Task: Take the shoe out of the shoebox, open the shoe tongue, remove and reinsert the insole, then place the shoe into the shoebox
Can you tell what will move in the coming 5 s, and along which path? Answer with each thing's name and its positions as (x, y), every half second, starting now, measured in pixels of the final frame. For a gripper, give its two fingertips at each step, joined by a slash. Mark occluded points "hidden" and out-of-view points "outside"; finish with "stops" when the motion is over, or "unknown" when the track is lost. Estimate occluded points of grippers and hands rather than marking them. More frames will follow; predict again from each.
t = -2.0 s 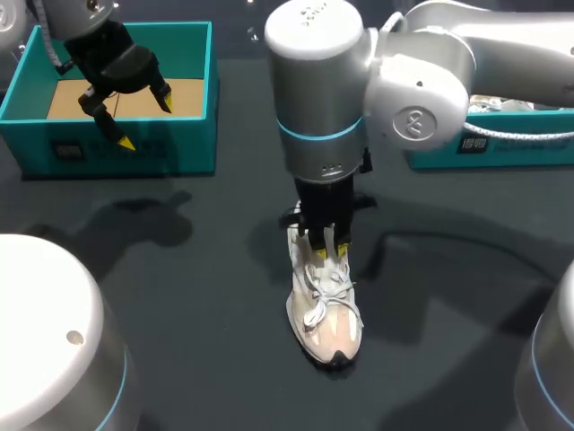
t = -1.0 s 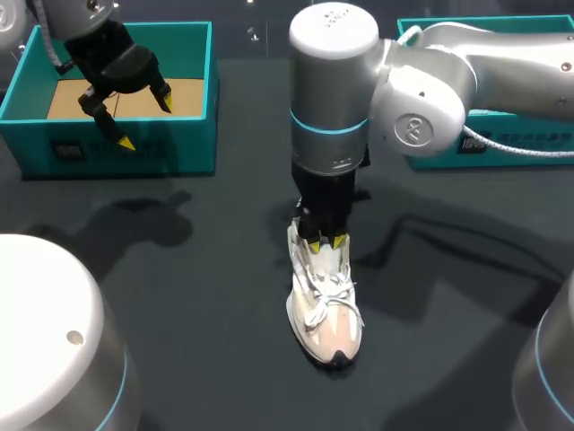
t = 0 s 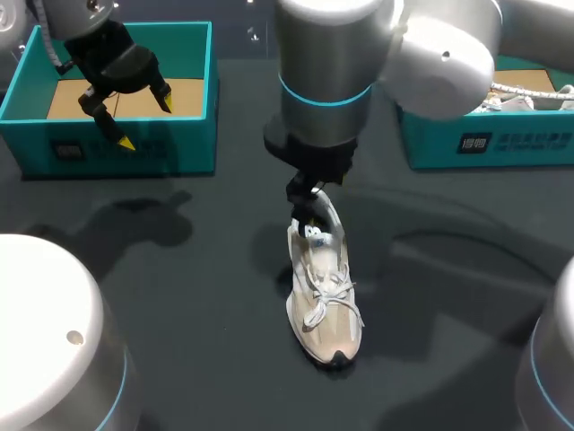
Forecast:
white and peach sneaker: (324, 286) (324, 286) (324, 286) (324, 286) (324, 286) (324, 286) (327, 281) (333, 266) (345, 244) (359, 219) (414, 160)
robot's right gripper: (306, 222)/(332, 187) (313, 221)/(329, 176) (309, 216)/(311, 171) (313, 218)/(309, 176) (320, 220)/(316, 181) (318, 223)/(315, 193) (314, 218)/(312, 200) (318, 208)/(317, 202) (349, 159)/(349, 152) (355, 150)/(356, 144) (410, 89)/(411, 83)

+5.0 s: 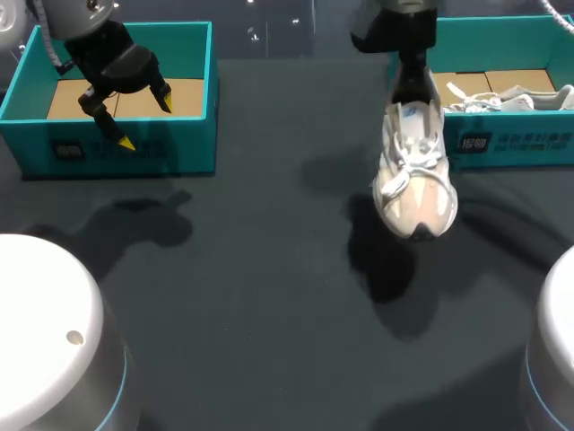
white and peach sneaker: (414, 160) (466, 106) (469, 91) (514, 43) (529, 29) (554, 21) (555, 17) (539, 12) (527, 13) (519, 19) (512, 21)
robot's right gripper: (410, 89)/(411, 83) (466, 40)/(467, 33) (473, 29)/(475, 23) outside outside outside outside outside outside outside outside

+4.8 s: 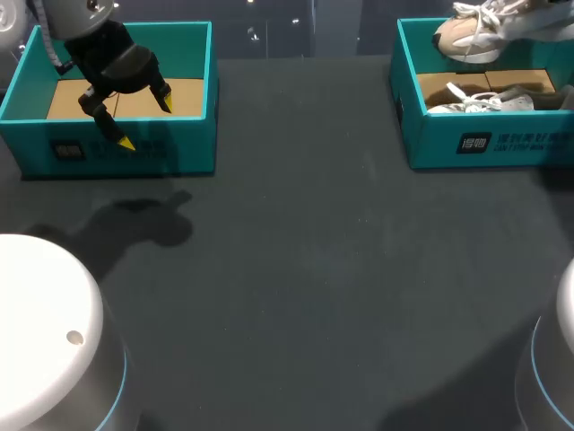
white and peach sneaker: (514, 21) (510, 22) (504, 30) (500, 34) (492, 38) (487, 47) (488, 56) (489, 63) (488, 68) (487, 73) (487, 75)
robot's right gripper: outside outside outside (570, 22)/outside (560, 25)/(567, 23) (550, 39)/(557, 37) (549, 46)/(556, 44) (548, 51)/(555, 49) (550, 58)/(556, 57) (546, 66)/(552, 64) (543, 69)/(549, 68)

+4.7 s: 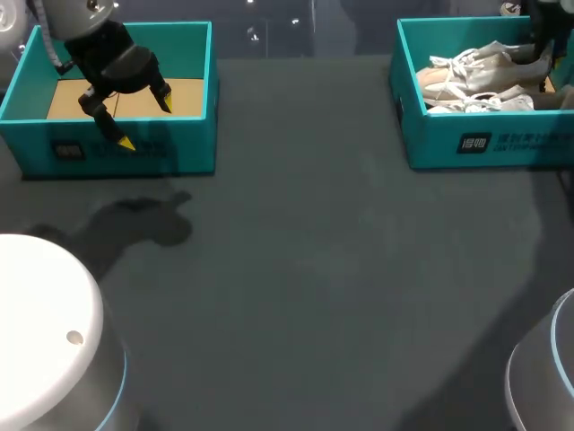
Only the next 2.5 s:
robot's left gripper: (166, 115)/(133, 148) (166, 115)/(133, 148) (166, 115)/(133, 148) (166, 115)/(133, 148) (166, 106)/(137, 141) (130, 85)/(121, 121)
robot's right gripper: (545, 69)/(551, 67) (541, 70)/(549, 68) (535, 70)/(552, 67) (526, 65)/(560, 59) (519, 44)/(562, 39) (516, 38)/(560, 34)

